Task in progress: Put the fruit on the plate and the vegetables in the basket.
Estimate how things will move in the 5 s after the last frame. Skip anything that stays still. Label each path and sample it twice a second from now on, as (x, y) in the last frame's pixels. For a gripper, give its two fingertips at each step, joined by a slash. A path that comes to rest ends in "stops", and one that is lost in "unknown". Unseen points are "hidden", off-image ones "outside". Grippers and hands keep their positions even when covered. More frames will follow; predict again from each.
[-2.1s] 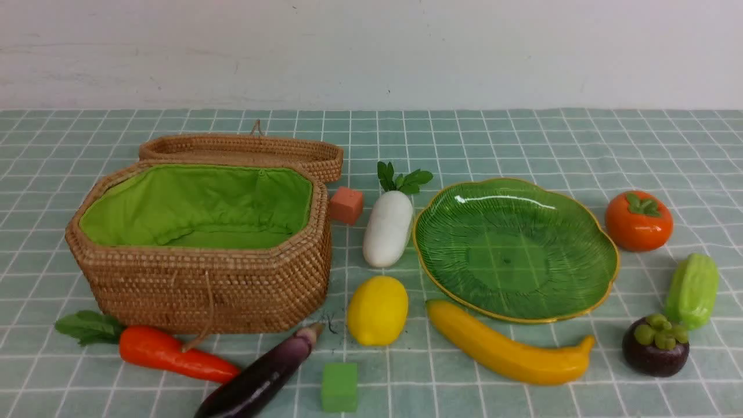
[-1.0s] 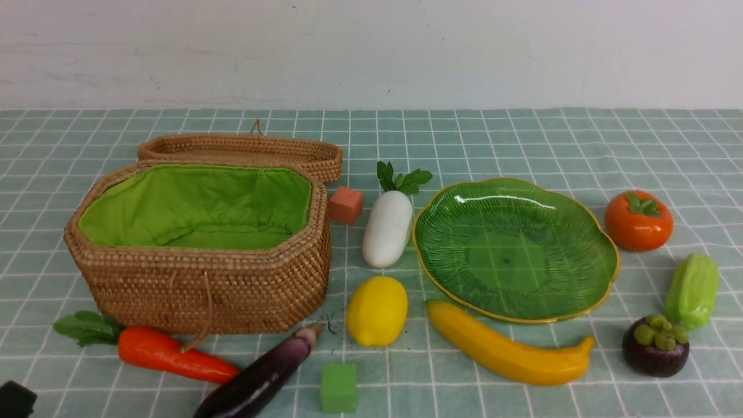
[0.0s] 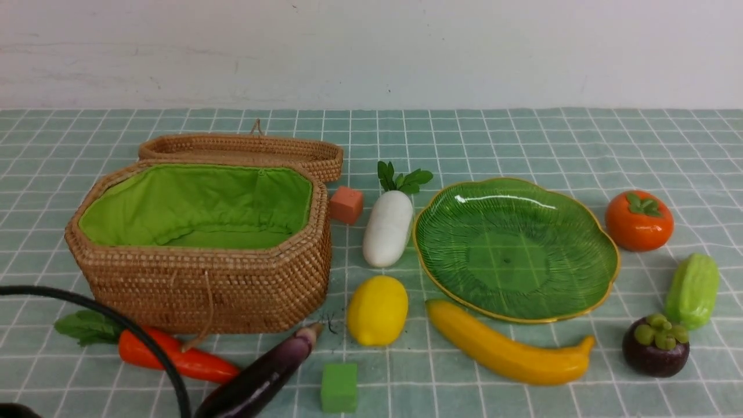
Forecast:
purple eggplant: (258, 379) (258, 379) (259, 377) (262, 375) (271, 367) (238, 310) (205, 254) (197, 233) (207, 236) (212, 238) (212, 238)
robot's left gripper: outside (183, 414)/(186, 415) (212, 396)/(254, 417) (218, 402)/outside (205, 400)/outside (124, 179)/(145, 224) (130, 177)/(146, 220) (137, 196)/(174, 239) (191, 383)/(191, 383) (200, 378)/(202, 409) (220, 343)/(210, 391)

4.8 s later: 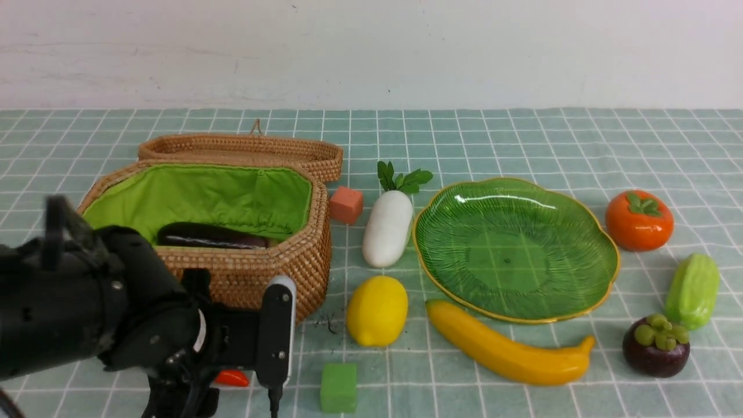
orange carrot with leaves: (154, 349) (154, 355) (128, 380) (100, 364) (145, 197) (218, 239) (232, 247) hidden hidden hidden hidden
yellow lemon: (377, 311) (377, 311) (377, 311) (377, 311) (377, 311) (377, 311) (377, 311) (377, 311) (378, 309) (414, 298) (479, 278)
robot's left gripper: (210, 348)/(204, 398) (226, 348)/(217, 395) (218, 376)/(213, 396) (180, 350)/(184, 373) (241, 146)/(246, 168) (260, 151)/(272, 204) (383, 277)/(383, 277) (372, 269)/(419, 310) (371, 281)/(410, 319) (361, 283)/(400, 317) (513, 218)/(563, 243)

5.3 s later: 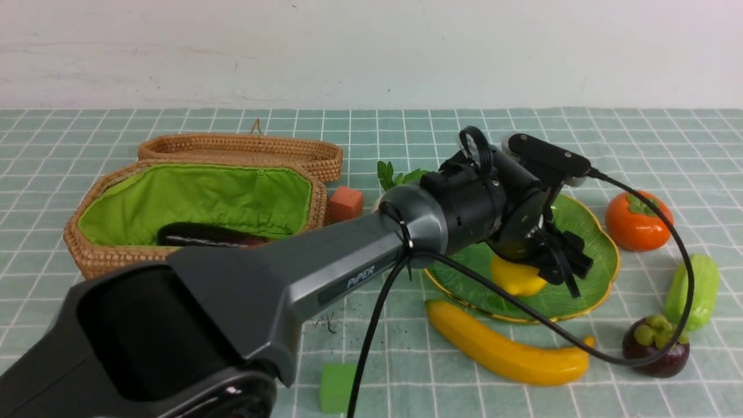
yellow lemon: (519, 266) (524, 268) (529, 270) (533, 274) (534, 273) stops
white radish with leaves: (391, 219) (391, 219) (391, 219) (391, 219) (390, 220) (389, 221) (390, 198) (355, 176) (264, 186) (218, 211) (205, 225)
robot's left gripper: (506, 239)/(555, 265) (477, 180)/(520, 201) (371, 215)/(403, 228) (365, 221)/(402, 239) (369, 230)/(405, 248) (366, 237)/(403, 256) (365, 231)/(397, 250) (360, 155)/(396, 184) (174, 185)/(174, 232) (156, 181)/(163, 232) (198, 162)/(219, 177)

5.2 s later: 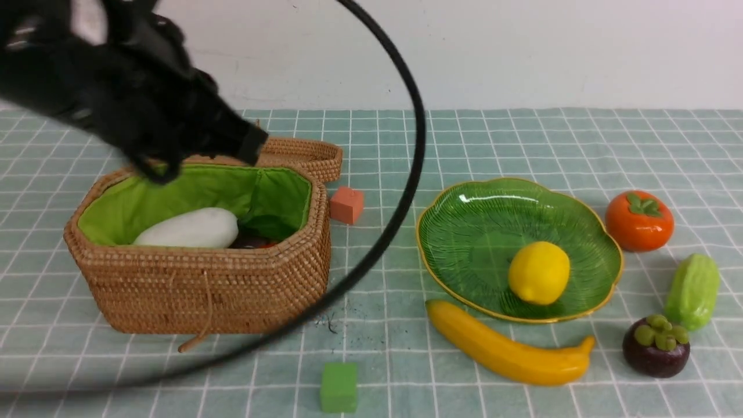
yellow banana: (510, 349) (510, 349) (510, 349) (510, 353) (504, 370) (498, 344) (492, 286) (485, 229) (489, 230) (483, 225) (483, 226)
dark purple mangosteen: (656, 346) (656, 346) (656, 346) (656, 346) (656, 346) (656, 346) (656, 346) (656, 346) (656, 346) (656, 346) (627, 292)
robot's left gripper: (219, 141)/(219, 141) (103, 360)/(103, 360) (62, 389)/(62, 389) (66, 393)/(66, 393) (68, 400)/(68, 400) (68, 389)/(68, 389) (66, 372)/(66, 372) (66, 370)/(66, 370) (62, 364)/(62, 365) (62, 365)/(62, 365) (53, 352)/(53, 352)
robot's right gripper: outside (572, 350)/(582, 337) (521, 396)/(533, 355) (522, 395)/(532, 354) (514, 408)/(520, 381) (456, 293)/(480, 285) (464, 217)/(487, 228) (460, 200)/(499, 213) (665, 297)/(704, 299) (618, 340)/(687, 354) (624, 340)/(685, 346)

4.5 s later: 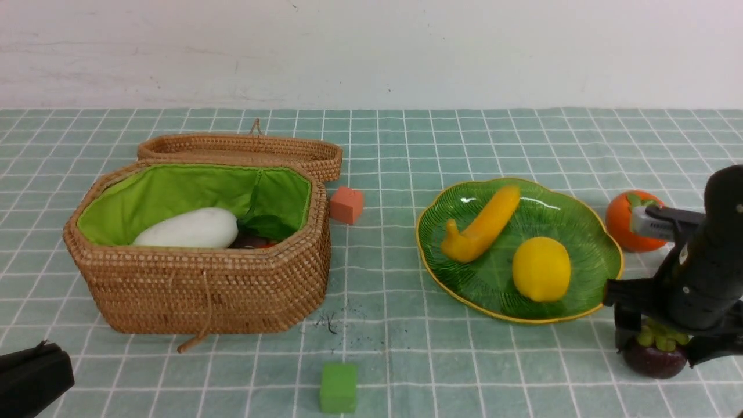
yellow lemon: (541, 269) (542, 269) (542, 269) (533, 269) (522, 269) (515, 268) stops
dark purple mangosteen: (656, 346) (627, 292) (598, 238) (568, 228) (537, 229) (519, 230) stops
light green gourd: hidden hidden (692, 291) (692, 291) (692, 291) (692, 291) (693, 293) (670, 259) (517, 192) (224, 156) (246, 224)
orange persimmon: (639, 221) (639, 221) (639, 221) (639, 221) (639, 221) (639, 221) (639, 221) (631, 216) (619, 208) hidden (628, 210)
robot's left gripper: (62, 365)/(62, 365) (53, 352)/(53, 352) (84, 320)/(84, 321) (94, 320)/(95, 321) (93, 318)/(95, 320) (93, 319)/(95, 320) (93, 318)/(95, 320) (93, 322)/(96, 325) (93, 360)/(97, 363) (26, 339)/(31, 340) (39, 309)/(44, 310)
robot's right gripper: (618, 340)/(687, 354) (624, 340)/(685, 346) (562, 227)/(610, 233) (566, 216)/(618, 222) (596, 177)/(651, 182) (716, 211)/outside (691, 264)/outside (656, 292)/(694, 303) (471, 121)/(503, 113) (211, 177)/(234, 146) (332, 134)/(367, 104)

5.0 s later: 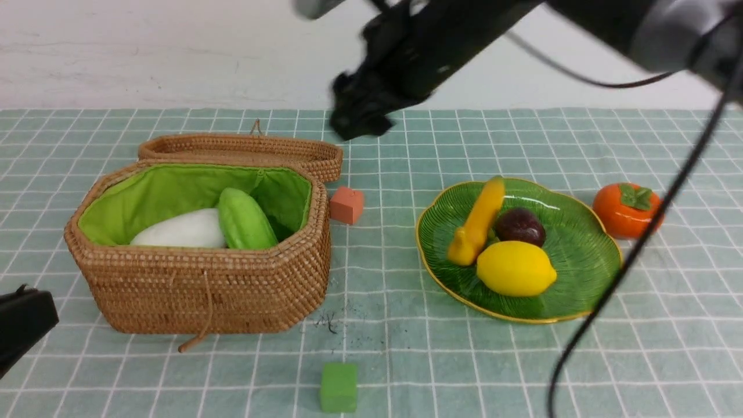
orange persimmon: (628, 210) (628, 210) (621, 204) (618, 203) (611, 189) (587, 235) (575, 233) stops
robot's left gripper: (39, 309)/(44, 310) (59, 304)/(63, 306) (58, 309)/(62, 311) (57, 308)/(63, 311) (59, 292)/(65, 295) (59, 288)/(65, 291) (58, 291)/(61, 293) (52, 372)/(52, 372) stops
robot's right gripper: (332, 134)/(367, 104) (649, 175)/(678, 182) (618, 187)/(659, 212) (609, 186)/(637, 205) (621, 153)/(655, 167) (561, 216)/(604, 215) (597, 156)/(642, 156) outside outside outside outside

